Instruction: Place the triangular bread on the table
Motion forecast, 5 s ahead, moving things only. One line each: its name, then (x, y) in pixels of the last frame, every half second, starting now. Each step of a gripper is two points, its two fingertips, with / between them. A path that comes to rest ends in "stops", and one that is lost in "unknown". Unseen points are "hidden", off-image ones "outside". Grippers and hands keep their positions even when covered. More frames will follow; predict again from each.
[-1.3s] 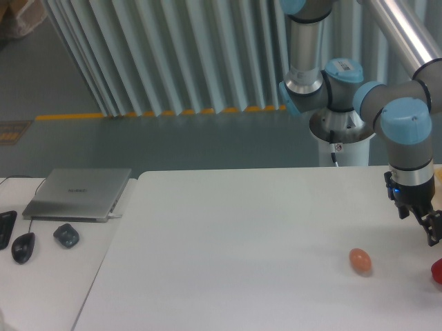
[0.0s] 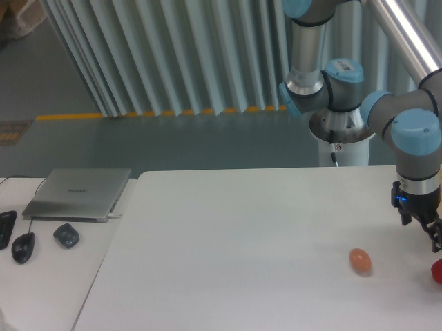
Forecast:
gripper: (438, 249)/(408, 224) outside/(440, 216) outside outside outside outside outside outside outside outside outside

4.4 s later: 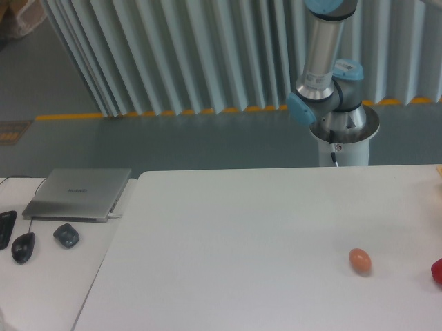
triangular bread: hidden hidden hidden hidden hidden hidden hidden hidden (439, 197) (424, 204) (405, 213)
gripper: outside outside outside outside outside outside outside outside outside (426, 200)/(420, 195) (398, 212)/(392, 206)

